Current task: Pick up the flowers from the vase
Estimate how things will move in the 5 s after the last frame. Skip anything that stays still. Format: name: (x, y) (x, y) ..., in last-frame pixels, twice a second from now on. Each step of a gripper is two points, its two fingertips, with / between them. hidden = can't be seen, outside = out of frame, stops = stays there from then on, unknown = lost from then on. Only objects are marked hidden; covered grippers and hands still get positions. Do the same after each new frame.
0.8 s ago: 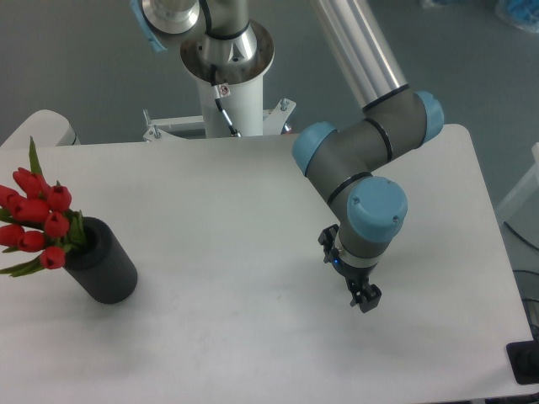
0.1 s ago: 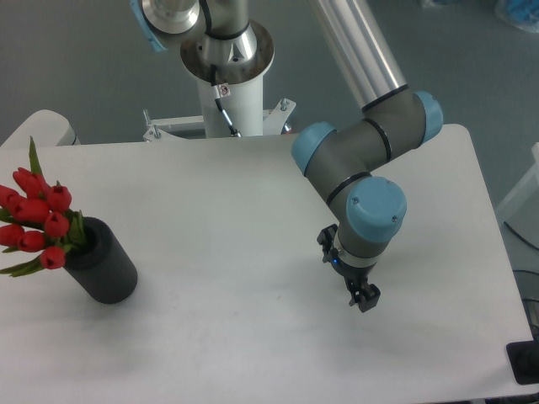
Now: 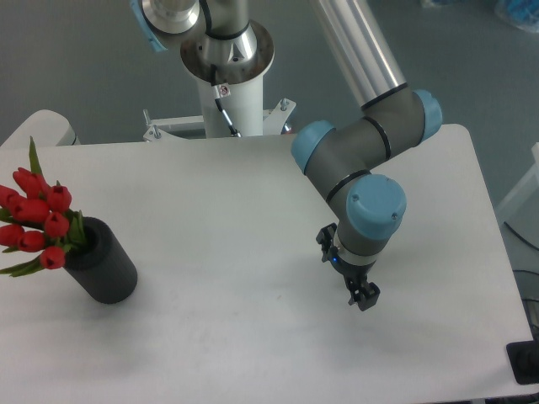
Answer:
black cylindrical vase: (99, 260) (99, 260) (99, 260) (99, 260) (99, 260) (99, 260) (98, 260) (96, 261) (92, 260) (94, 254) (100, 248)
gripper: (351, 299)/(327, 260) (329, 304)/(302, 264) (267, 276)/(240, 236) (199, 247)/(175, 206) (121, 239)/(104, 192) (93, 243)/(80, 194) (79, 247)/(69, 198) (65, 247)/(57, 198) (57, 234)/(54, 221) (58, 233)/(57, 230) (66, 231)/(65, 227)

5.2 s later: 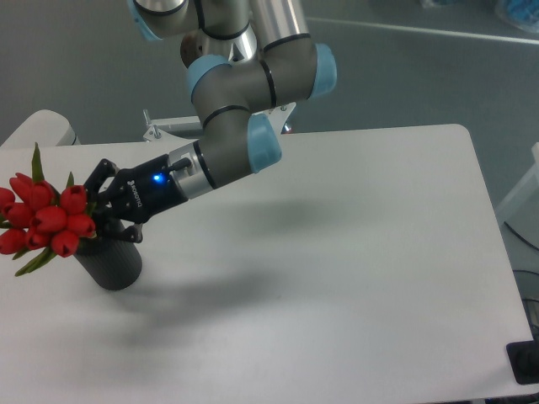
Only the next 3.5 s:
red tulip bouquet: (48, 218) (57, 214) (70, 205) (83, 190) (140, 204) (232, 240) (280, 290) (285, 303)
gripper: (65, 226)/(64, 222) (71, 221)/(70, 217) (82, 212)/(79, 208) (91, 202)/(88, 196) (117, 196)/(114, 190) (238, 248)/(234, 244) (290, 273)/(288, 272) (305, 278)/(303, 277)

